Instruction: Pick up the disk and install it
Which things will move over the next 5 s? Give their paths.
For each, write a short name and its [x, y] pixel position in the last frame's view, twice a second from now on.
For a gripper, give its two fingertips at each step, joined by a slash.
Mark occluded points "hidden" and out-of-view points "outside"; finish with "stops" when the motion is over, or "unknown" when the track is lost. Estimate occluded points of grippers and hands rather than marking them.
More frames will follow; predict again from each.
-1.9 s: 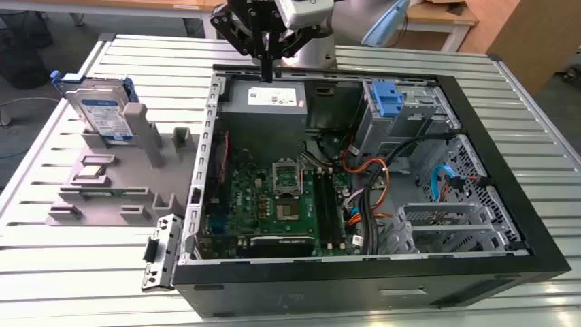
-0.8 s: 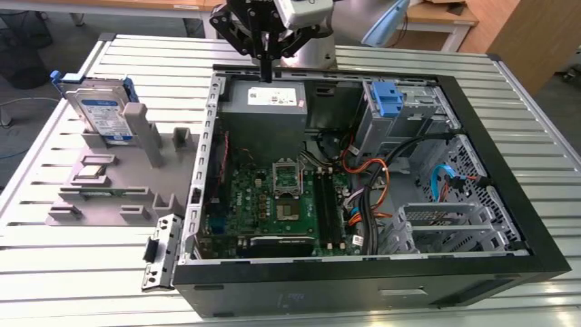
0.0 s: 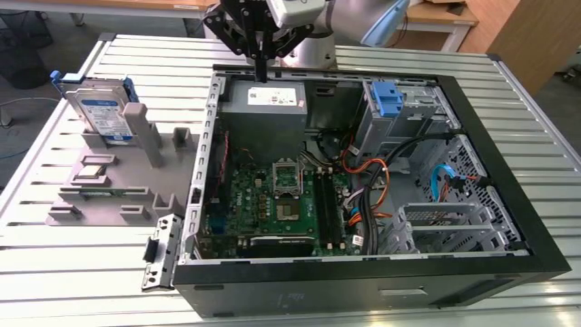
gripper: [258, 84]/[258, 84] [251, 84]/[251, 84] [244, 84]/[244, 84] [235, 85]/[235, 85] [229, 85]/[229, 85] [227, 85]/[227, 85] [226, 85]/[226, 85] [226, 85]/[226, 85] [224, 86]/[224, 86] [219, 86]/[219, 86] [213, 86]/[213, 86]

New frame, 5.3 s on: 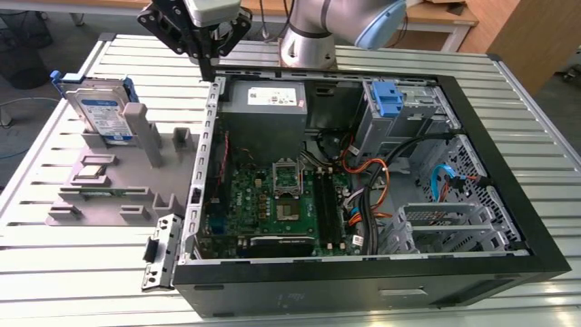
gripper: [208, 86]/[208, 86] [198, 87]/[198, 87] [188, 87]/[188, 87] [181, 87]/[181, 87] [179, 87]/[179, 87] [178, 87]/[178, 87] [177, 88]/[177, 88] [176, 88]/[176, 88] [174, 88]/[173, 88] stops

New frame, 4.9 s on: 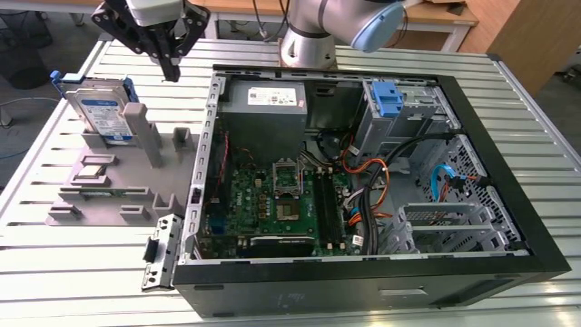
gripper: [171, 88]/[171, 88] [169, 88]/[169, 88] [167, 88]/[167, 88] [162, 88]/[162, 88] [156, 89]/[155, 89] [148, 89]/[147, 89] [139, 90]/[139, 90] [131, 91]/[130, 91] [123, 92]/[123, 92] [117, 93]/[117, 93] [110, 93]/[110, 93]

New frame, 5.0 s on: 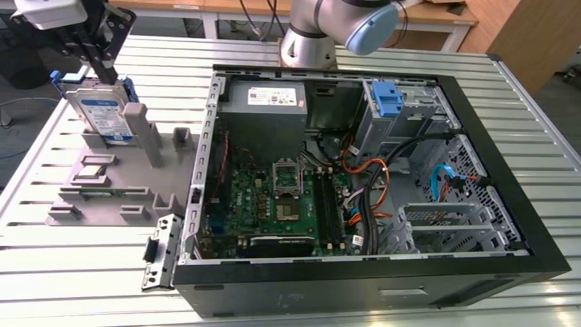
gripper: [110, 93]/[110, 93] [103, 94]/[103, 94] [97, 95]/[97, 95] [91, 95]/[90, 95] [84, 96]/[84, 96] [77, 97]/[77, 97] [69, 97]/[69, 97] [62, 98]/[62, 98] [56, 99]/[56, 99] [49, 99]/[49, 99] [43, 100]/[43, 100]

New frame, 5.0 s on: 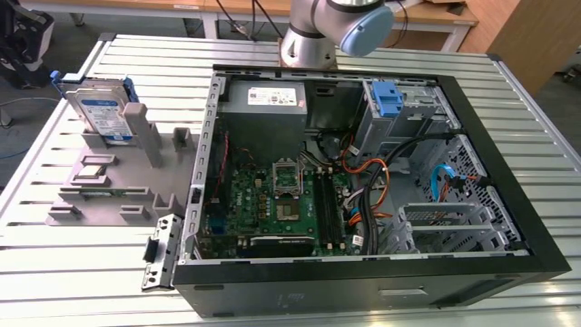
gripper: [43, 100]/[43, 100] [37, 100]/[37, 100] [41, 98]/[40, 98] [46, 95]/[46, 95] [55, 93]/[55, 93] [68, 92]/[68, 92] [81, 90]/[80, 90] [89, 88]/[89, 88] stops

